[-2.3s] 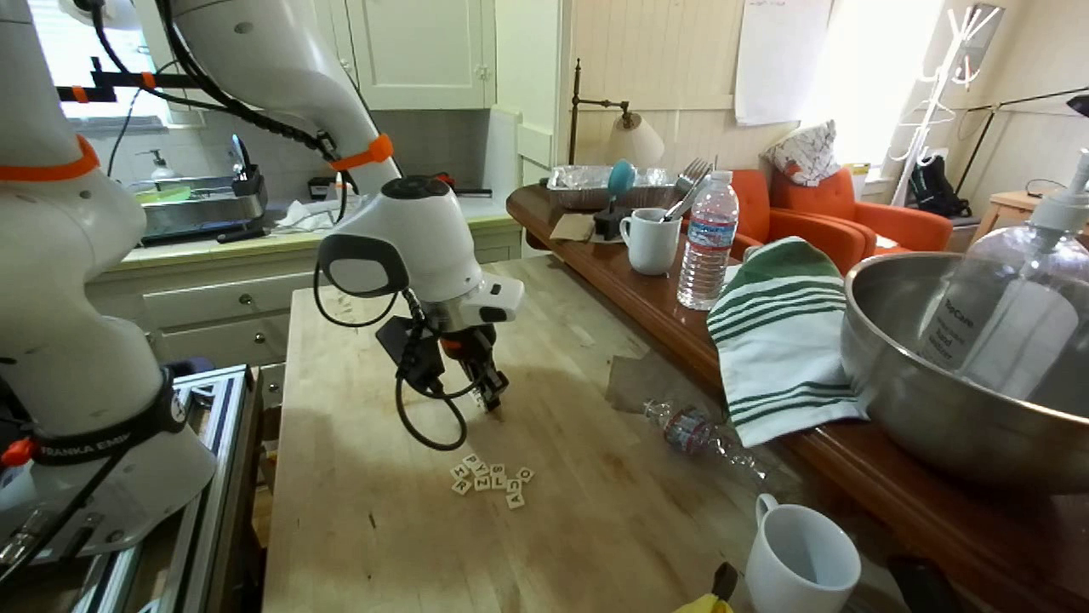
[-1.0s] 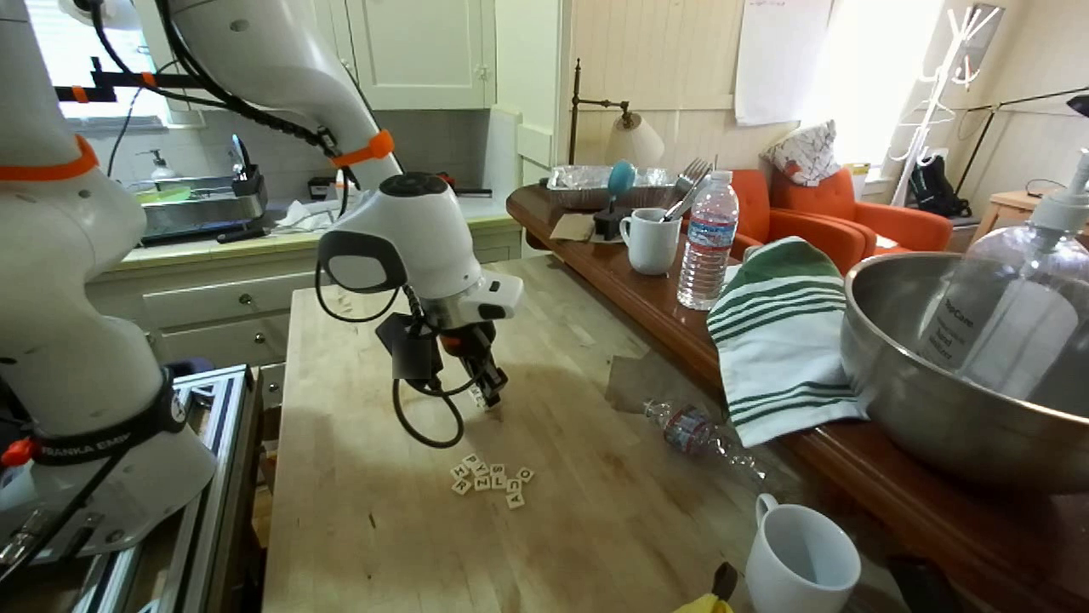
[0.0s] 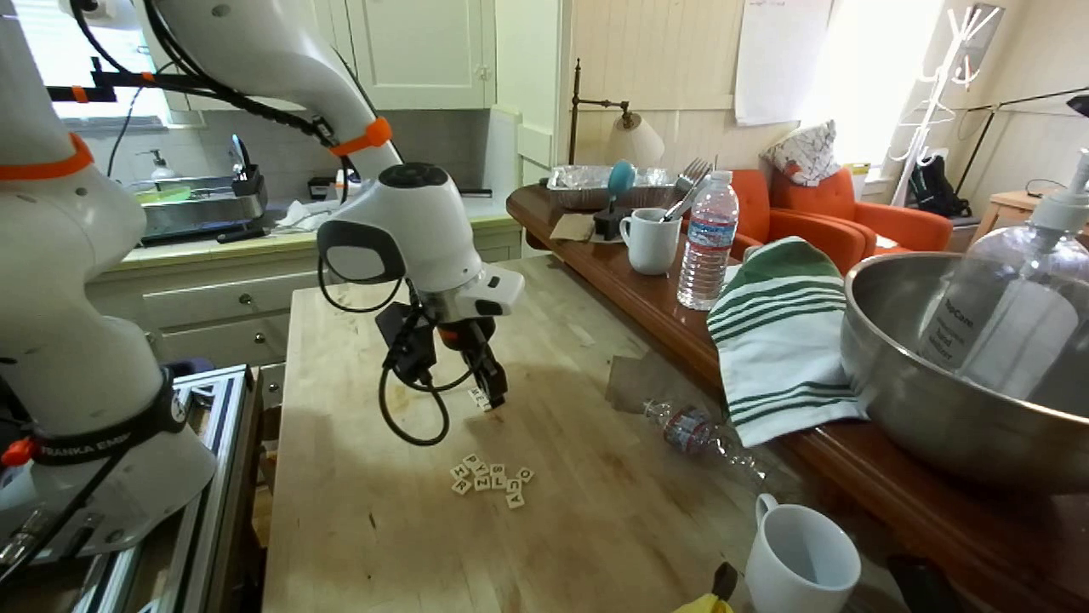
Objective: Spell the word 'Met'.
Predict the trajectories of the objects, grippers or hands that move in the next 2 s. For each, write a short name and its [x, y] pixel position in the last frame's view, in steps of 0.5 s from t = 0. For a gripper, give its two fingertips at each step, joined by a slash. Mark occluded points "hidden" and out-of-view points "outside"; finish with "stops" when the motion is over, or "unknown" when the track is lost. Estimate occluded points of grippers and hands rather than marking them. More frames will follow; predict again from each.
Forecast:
gripper: [497, 403]/[485, 386] [500, 396]/[476, 364] [501, 382]/[476, 353] [499, 366]/[473, 339] [497, 357]/[471, 331]

